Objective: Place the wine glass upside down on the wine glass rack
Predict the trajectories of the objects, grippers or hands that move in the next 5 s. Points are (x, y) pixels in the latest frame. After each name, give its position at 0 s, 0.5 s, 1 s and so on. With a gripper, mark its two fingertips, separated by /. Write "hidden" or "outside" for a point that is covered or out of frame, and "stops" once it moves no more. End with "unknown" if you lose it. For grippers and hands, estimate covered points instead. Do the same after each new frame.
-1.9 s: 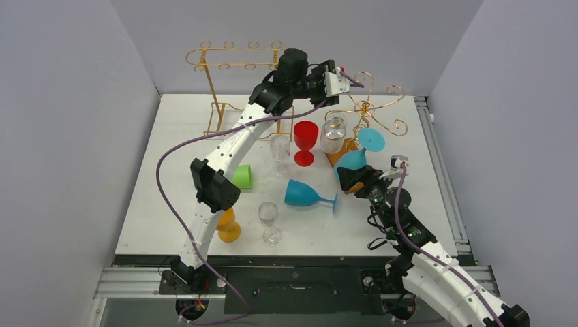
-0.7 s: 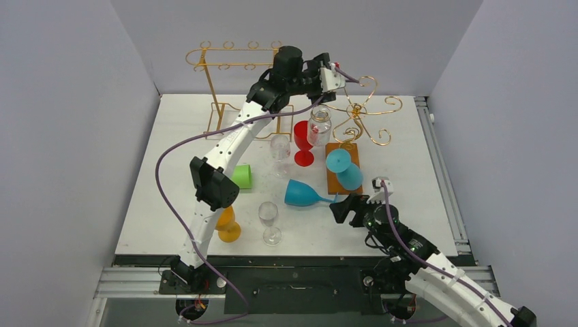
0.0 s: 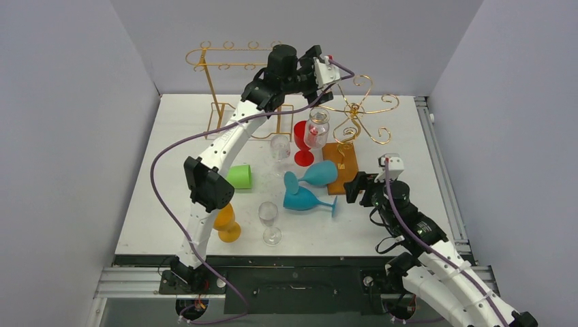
light blue wine glass: (313, 175) (292, 175) stops
blue wine glass: (306, 200) (307, 202) (307, 200) (311, 201) (310, 200) (309, 200) (306, 198) (303, 195) (304, 191) (306, 186) (298, 191)
robot's left gripper: (325, 64)/(333, 94) (316, 62)/(326, 92) (297, 49)/(313, 81) (303, 62)/(318, 91) (282, 58)/(300, 94) (271, 79)/(291, 111) (262, 84)/(283, 117) (272, 127)/(280, 166) (295, 168)/(293, 181) (305, 144)/(302, 184) (291, 145)/(291, 147)
robot's right gripper: (344, 185)/(366, 183) (326, 207)/(341, 205) (334, 207)/(341, 207) (343, 196)/(345, 196) (339, 188)/(352, 186) (327, 203)/(338, 202) (333, 202)/(337, 202) (333, 192)/(335, 192) (343, 183)/(345, 181) (340, 165)/(342, 162) (346, 161)/(348, 158)

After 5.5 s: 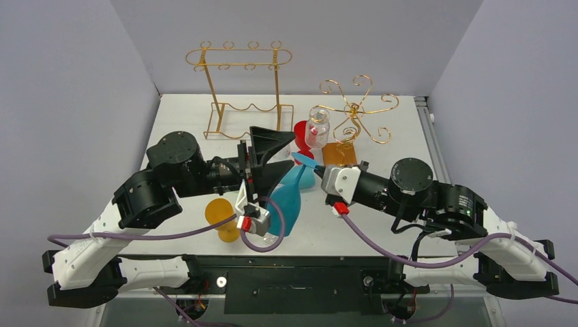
blue wine glass: (289, 197) (285, 204) (279, 206) (283, 195) (295, 191) (303, 189) (307, 188) (306, 189) (291, 197) (283, 204) (285, 196)
robot's left gripper: (294, 137)/(294, 162) (291, 147)/(286, 171) (293, 158)/(290, 169) (286, 157)/(286, 159) (260, 138)/(261, 140) (238, 101)/(261, 133) (254, 115)/(255, 117) (254, 111)/(266, 140) (284, 143)/(282, 180) (291, 169)/(288, 180) (289, 174)/(289, 176)
robot's right gripper: (314, 169)/(315, 165) (309, 174)/(310, 171) (301, 175)/(301, 171) (302, 169)/(303, 165) (331, 168)/(332, 165) (332, 167)/(333, 164) (339, 166)/(341, 163) (340, 166)/(341, 163) (316, 170)/(317, 167) (301, 175)/(302, 172) (297, 178)/(297, 175)

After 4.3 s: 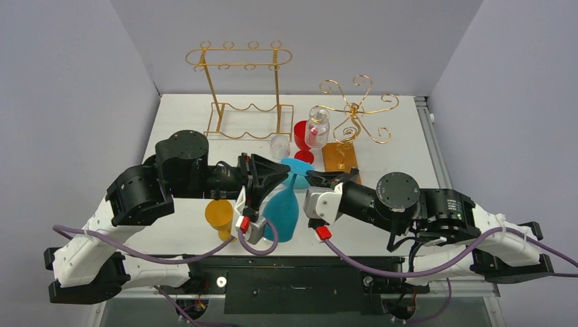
blue wine glass: (284, 205) (281, 203) (292, 181) (301, 156) (302, 160) (302, 163) (311, 164) (347, 163) (361, 163) (358, 159) (355, 155)
robot's left gripper: (290, 171)/(288, 175) (289, 174)/(288, 176) (291, 160)/(291, 161) (292, 142)/(292, 143) (295, 150)/(295, 151) (296, 153)/(296, 154) (295, 136)/(299, 157) (284, 120)/(297, 157) (279, 111)/(296, 154) (283, 117)/(299, 158) (283, 115)/(299, 157)
robot's right gripper: (305, 174)/(305, 171) (296, 178)/(296, 175) (290, 189)/(303, 156) (313, 185)/(334, 156) (296, 183)/(310, 153) (292, 184)/(302, 155) (298, 182)/(309, 155) (335, 176)/(354, 156) (349, 174)/(371, 163) (345, 160)/(365, 152) (340, 161)/(360, 152)

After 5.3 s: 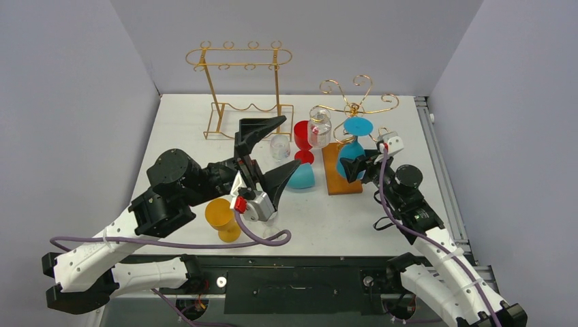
blue wine glass: (353, 153) (349, 152) (347, 152) (353, 148) (352, 148) (349, 149) (345, 151) (342, 152) (339, 153) (340, 157) (340, 157)
robot's left gripper: (285, 118)/(301, 159) (286, 119)/(301, 159) (286, 119)/(301, 160) (287, 120)/(302, 160) (286, 119)/(301, 159) (284, 106)/(299, 143) (292, 114)/(300, 128) (304, 117)/(308, 126) (308, 113)/(313, 121) stops
robot's right gripper: (343, 158)/(362, 150) (338, 158)/(358, 150) (335, 158)/(354, 151) (343, 151)/(363, 145) (341, 153)/(361, 147) (334, 156)/(354, 150) (333, 157)/(353, 150) (331, 158)/(351, 151) (328, 159)/(348, 150) (329, 166)/(348, 156) (329, 167)/(351, 157)

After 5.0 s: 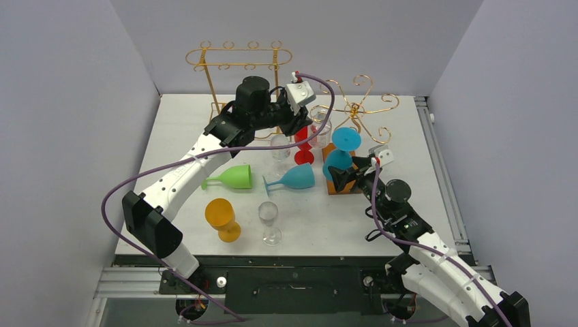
robot's left gripper: (308, 113)/(312, 121) (310, 113)/(314, 120) (299, 104)/(311, 125) (256, 98)/(277, 124) (214, 112)/(239, 131) (209, 122)/(234, 140) (212, 127)/(236, 145) (246, 111)/(267, 134) (248, 102)/(271, 124) stops
robot's right gripper: (329, 167)/(351, 157) (334, 175)/(356, 167) (324, 199)/(346, 188) (301, 213)/(322, 200) (296, 202)/(319, 191) (292, 198)/(314, 190) (295, 219)/(313, 207) (336, 176)/(357, 169) (345, 138)/(371, 130) (350, 111)/(368, 106) (348, 106)/(360, 100)

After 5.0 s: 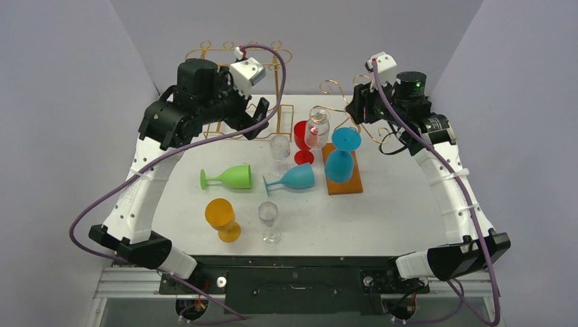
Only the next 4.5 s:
blue wine glass: (341, 156) (341, 156) (341, 156) (340, 156) (333, 152) (330, 148) (329, 146) stops
clear wine glass: (317, 127) (317, 127) (317, 127) (317, 126) (317, 119) (321, 114) (324, 112) (331, 110) stops
robot's left gripper: (244, 102)/(268, 124) (243, 102)/(267, 123) (242, 101)/(267, 122) (255, 124)/(256, 125) (260, 136)/(260, 137) (257, 120)/(263, 139) (254, 115)/(262, 138) (251, 113)/(260, 136) (244, 106)/(258, 138) (234, 108)/(256, 139)
robot's right gripper: (347, 108)/(360, 102) (349, 109)/(359, 104) (351, 105)/(358, 102) (348, 106)/(353, 104) (348, 105)/(353, 104) (358, 106)/(363, 105) (361, 106)/(366, 106) (369, 107)/(374, 108) (367, 107)/(374, 109) (358, 106)/(385, 110)

